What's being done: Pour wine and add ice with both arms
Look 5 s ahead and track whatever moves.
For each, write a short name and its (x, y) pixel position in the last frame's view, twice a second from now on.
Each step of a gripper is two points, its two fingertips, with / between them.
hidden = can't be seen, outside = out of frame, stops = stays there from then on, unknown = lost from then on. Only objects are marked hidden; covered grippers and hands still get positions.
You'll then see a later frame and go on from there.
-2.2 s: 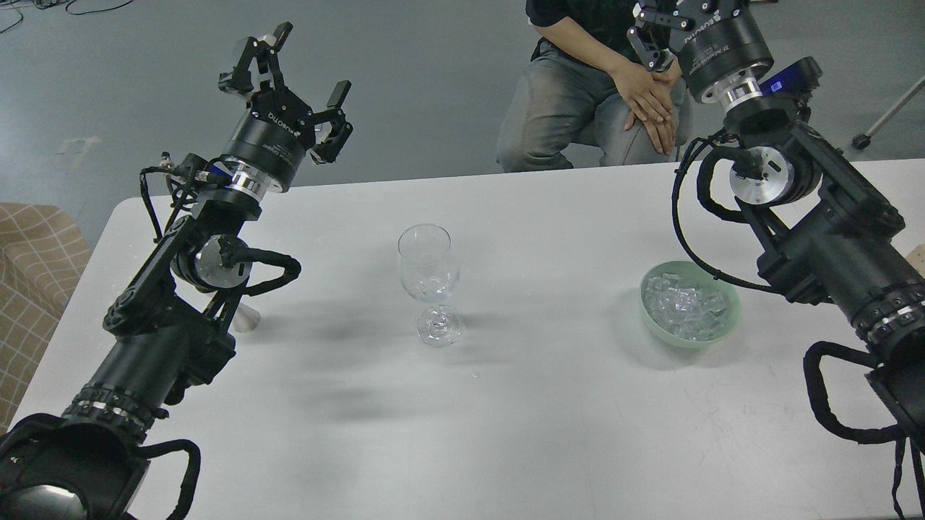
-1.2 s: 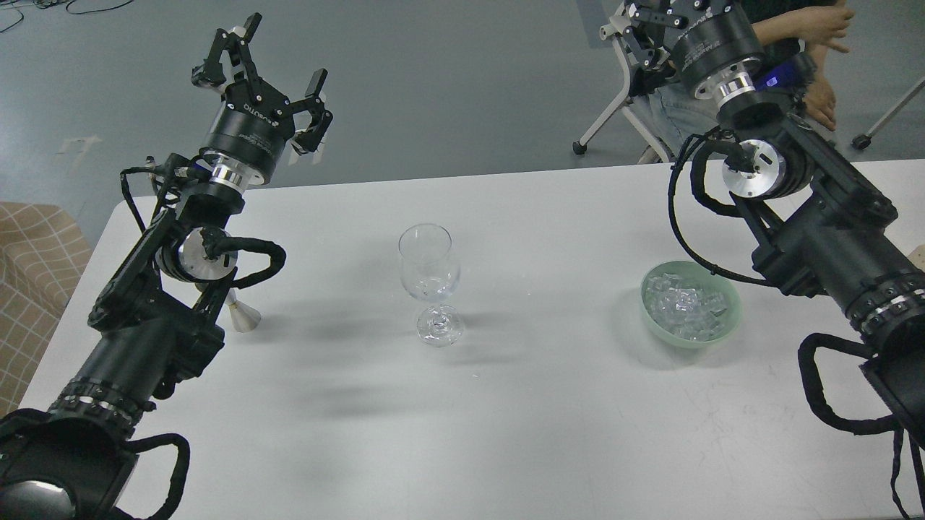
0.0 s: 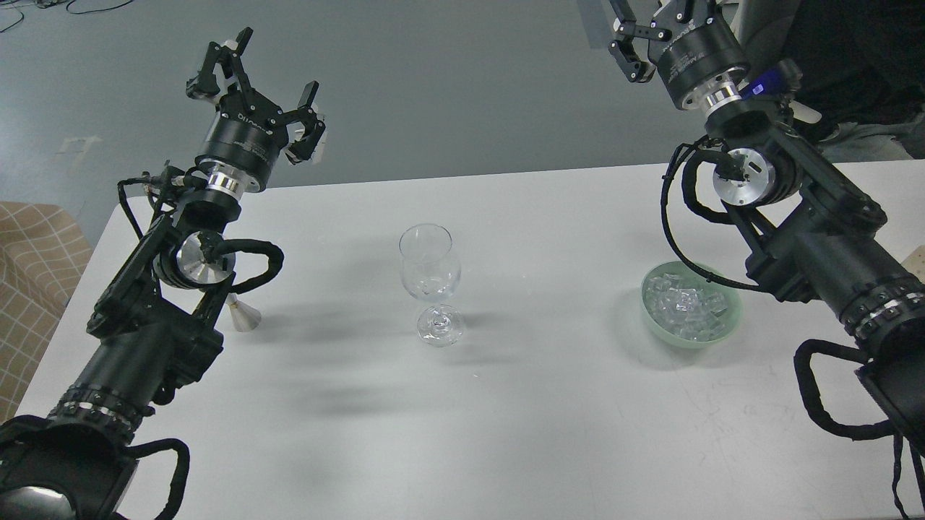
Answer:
robot's left gripper: (249, 33)/(311, 81) (258, 33)/(320, 81) (273, 41)/(330, 91) (273, 36)/(332, 86) (291, 43)/(348, 93) (245, 44)/(310, 89) (134, 146)/(211, 178) (112, 272)/(191, 290) (165, 314)/(235, 326) (192, 308)/(255, 319) (201, 280)/(262, 290)

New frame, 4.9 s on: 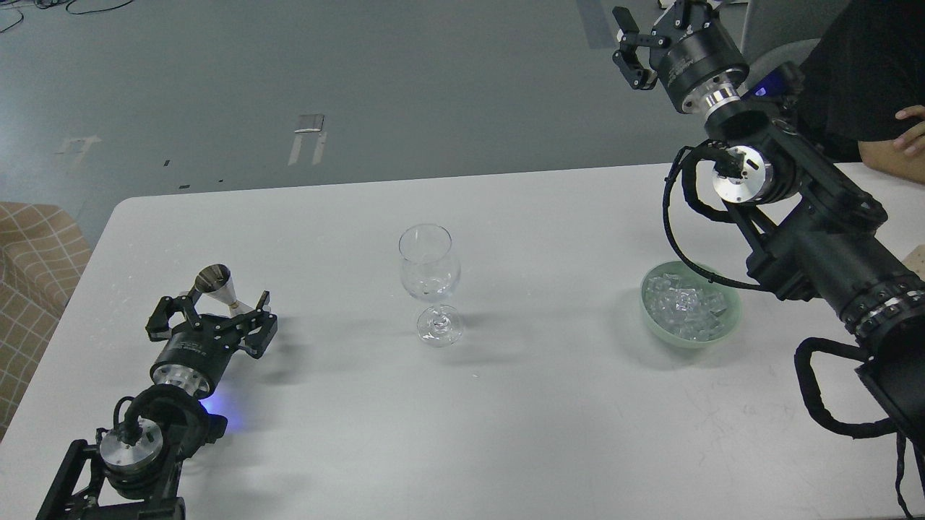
steel jigger: (228, 298) (228, 298) (228, 298) (229, 296) (232, 287) (229, 271) (236, 228) (264, 195) (304, 209) (336, 214) (341, 214)
robot's left gripper: (202, 283)/(263, 293) (203, 287)/(261, 298) (217, 276)/(254, 283) (221, 275)/(249, 280) (232, 274)/(244, 276) (233, 259)/(235, 259) (243, 214)/(243, 214) (277, 184)/(277, 184) (327, 206)/(327, 206) (348, 209)/(348, 209) (354, 208)/(354, 208)
robot's right gripper: outside/(619, 11) outside/(604, 22) outside/(604, 20) outside/(604, 19) outside/(605, 19) outside/(604, 17) stops

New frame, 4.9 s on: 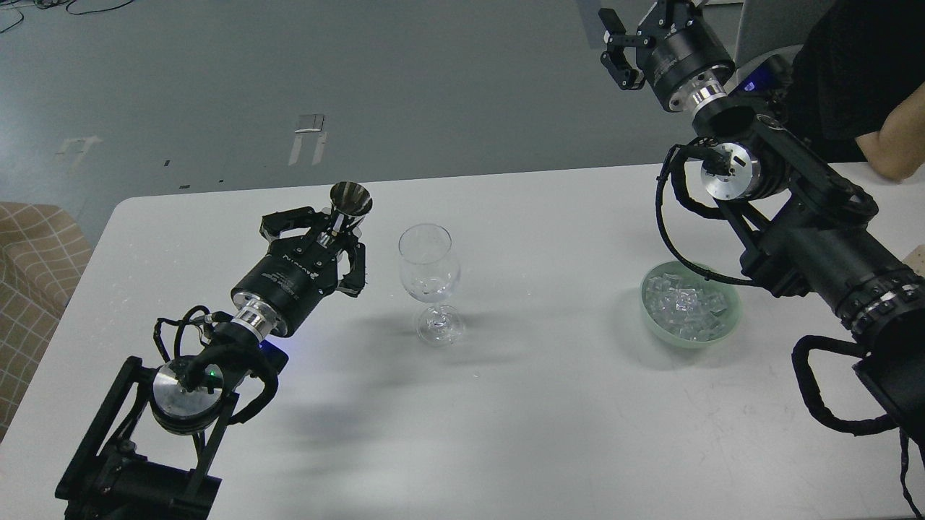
steel jigger: (341, 214) (340, 215) (357, 224) (359, 221) (362, 218) (363, 217) (361, 214) (370, 219) (372, 216) (370, 214) (366, 209)
robot's left gripper: (353, 207)/(353, 207) (352, 208)/(352, 208) (369, 214)/(369, 214) (371, 217)/(371, 217) (372, 208)/(372, 208) (370, 202)/(370, 202) (369, 199)/(369, 199) (376, 202)/(376, 202) (379, 199)/(379, 199) (374, 197)/(374, 197) (368, 189)/(368, 189)
robot's right gripper: outside/(606, 12) outside/(600, 2) outside/(596, 4) outside/(596, 1) outside outside stops

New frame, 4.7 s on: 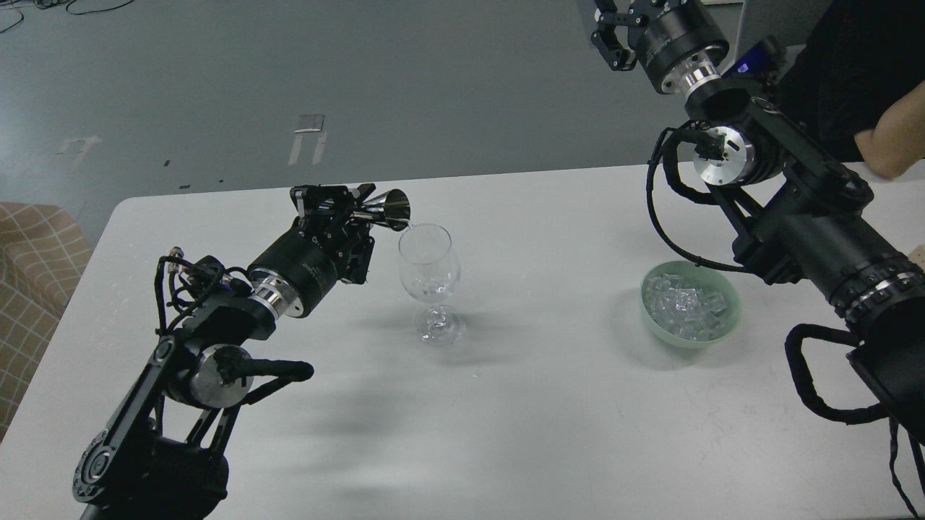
steel jigger: (369, 211) (364, 208) (359, 208) (334, 181) (310, 155) (269, 169) (212, 232) (218, 247) (228, 259) (234, 270) (237, 276)
robot's left gripper: (373, 192)/(373, 192) (367, 186)/(367, 186) (358, 182)/(358, 182) (356, 168)/(356, 168) (349, 149)/(349, 149) (244, 156)/(244, 156) (221, 224)/(221, 224) (223, 241)/(229, 242) (223, 247)/(245, 249) (222, 249)/(248, 252) (220, 250)/(250, 254)

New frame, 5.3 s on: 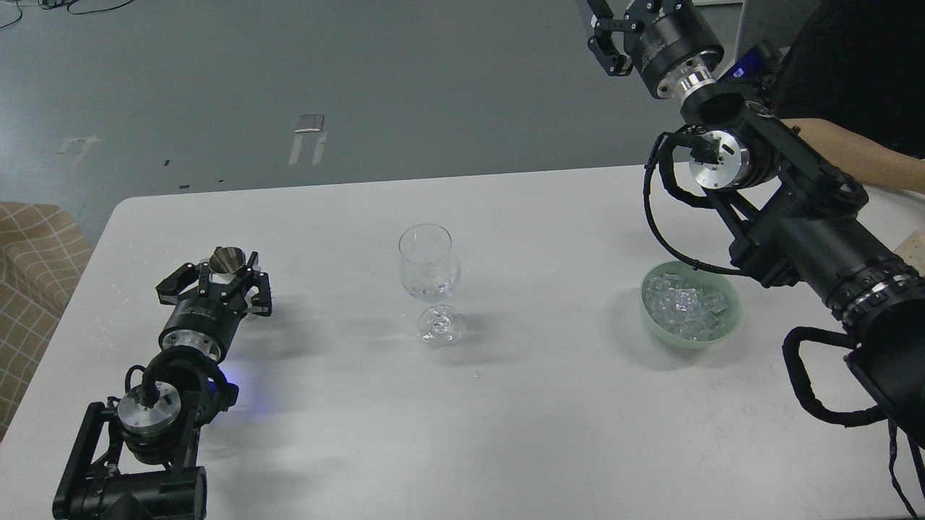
robot's left gripper: (218, 251)/(253, 255) (212, 249)/(259, 256) (198, 252)/(260, 266) (207, 281)/(268, 305) (95, 269)/(168, 305) (107, 110)/(160, 173) (222, 73)/(246, 139) (260, 88)/(277, 152) stops
robot's right gripper: outside outside outside outside outside outside/(700, 34) (725, 186)/(773, 162) (712, 277)/(760, 249) (692, 295)/(724, 278) (667, 294)/(696, 278) (667, 300)/(694, 287)

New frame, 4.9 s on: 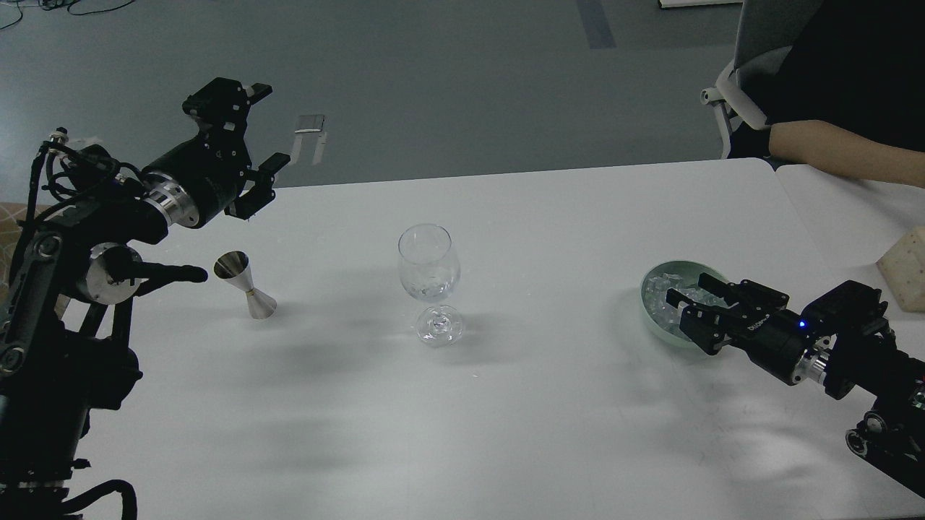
clear ice cube: (676, 305) (676, 305) (676, 305) (678, 290) (668, 225) (524, 176) (428, 204) (405, 233) (400, 241) (411, 260) (429, 287)
robot's right gripper: (668, 300)/(697, 286) (661, 304)/(683, 292) (666, 299)/(673, 295) (669, 285)/(669, 285) (651, 208)/(652, 207) (508, 160)/(509, 160) (412, 198)/(413, 197) (389, 228)/(390, 227) (385, 241)/(392, 230) (378, 244)/(393, 223) (372, 234)/(405, 188)

